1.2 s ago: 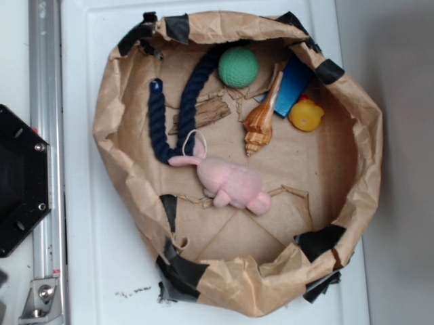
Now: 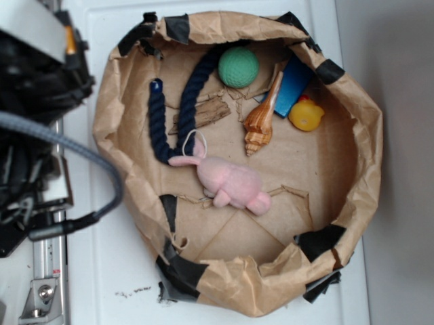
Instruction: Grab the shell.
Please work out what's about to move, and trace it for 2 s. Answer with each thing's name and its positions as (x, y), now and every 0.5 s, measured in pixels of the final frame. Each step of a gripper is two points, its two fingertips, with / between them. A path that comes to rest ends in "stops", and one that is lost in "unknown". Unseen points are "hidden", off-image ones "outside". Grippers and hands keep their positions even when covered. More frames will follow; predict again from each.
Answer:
black robot gripper: (83, 83)/(62, 184) (157, 83)/(144, 182) (248, 85)/(240, 181) (261, 90)/(252, 179) (275, 91)/(269, 173)

